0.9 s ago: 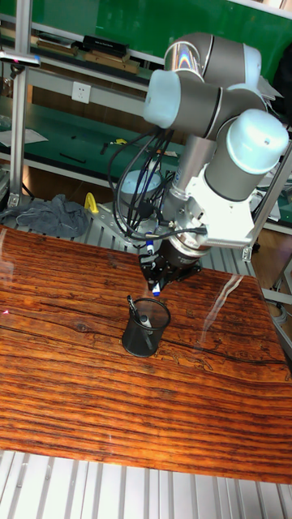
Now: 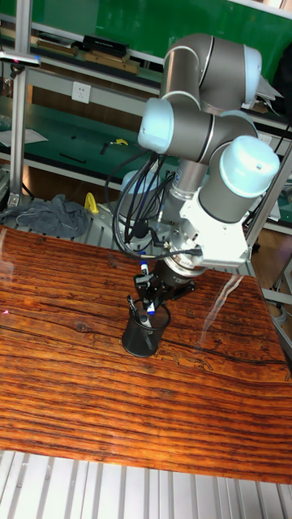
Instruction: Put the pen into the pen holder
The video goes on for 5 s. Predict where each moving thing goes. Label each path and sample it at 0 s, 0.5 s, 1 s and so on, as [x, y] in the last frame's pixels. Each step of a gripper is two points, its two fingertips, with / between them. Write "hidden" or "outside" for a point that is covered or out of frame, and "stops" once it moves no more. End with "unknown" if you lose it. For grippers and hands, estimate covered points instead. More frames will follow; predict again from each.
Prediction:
white marker with blue cap: [147, 283] [148, 289] [150, 294] [153, 302] [157, 311] [164, 322] [168, 327] [169, 327] [169, 327] [167, 326] [166, 326]
black mesh pen holder: [146, 328] [146, 328] [146, 328] [148, 331] [152, 335] [157, 340] [160, 342] stops
white marker with black cap: [147, 325] [147, 325] [148, 326] [150, 328] [153, 332] [156, 337] [157, 336] [157, 332] [157, 328] [156, 329] [155, 330]
slim black pen: [140, 322] [140, 322] [140, 322] [143, 323] [147, 326] [153, 330] [157, 333] [157, 332] [157, 332] [156, 331] [155, 330]
black two-finger gripper: [146, 308]/[153, 302] [148, 314]/[154, 307] [150, 319]/[156, 313] [151, 324]/[159, 318] [153, 328]/[165, 322] [154, 332]/[173, 326] [157, 330]/[177, 325] [160, 325]/[178, 322] [163, 321]/[178, 320] [165, 321]/[175, 318] [166, 321]/[172, 317]

